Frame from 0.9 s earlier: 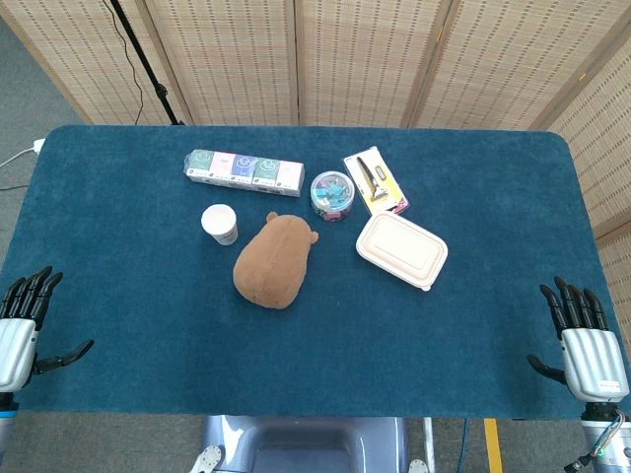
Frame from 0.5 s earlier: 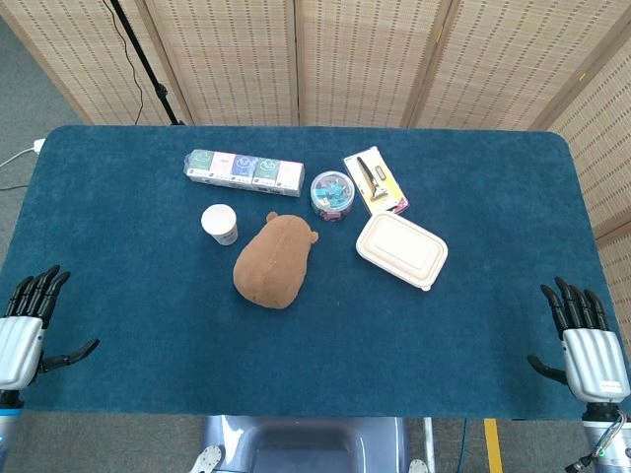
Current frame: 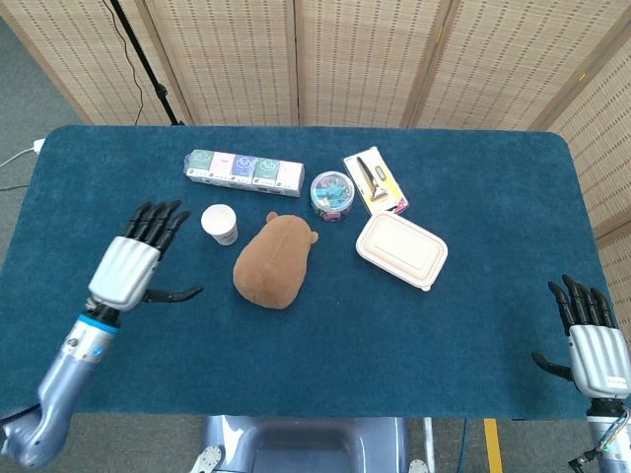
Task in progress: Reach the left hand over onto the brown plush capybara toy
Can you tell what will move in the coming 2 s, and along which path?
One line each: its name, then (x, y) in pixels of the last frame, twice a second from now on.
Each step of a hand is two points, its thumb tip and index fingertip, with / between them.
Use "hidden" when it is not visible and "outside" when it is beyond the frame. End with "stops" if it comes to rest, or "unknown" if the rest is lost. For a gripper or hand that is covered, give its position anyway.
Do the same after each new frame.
left robot hand: (201, 289)/(188, 213) (277, 271)/(270, 206) (307, 277)/(302, 213) (316, 282)/(313, 220) (319, 281)/(315, 222)

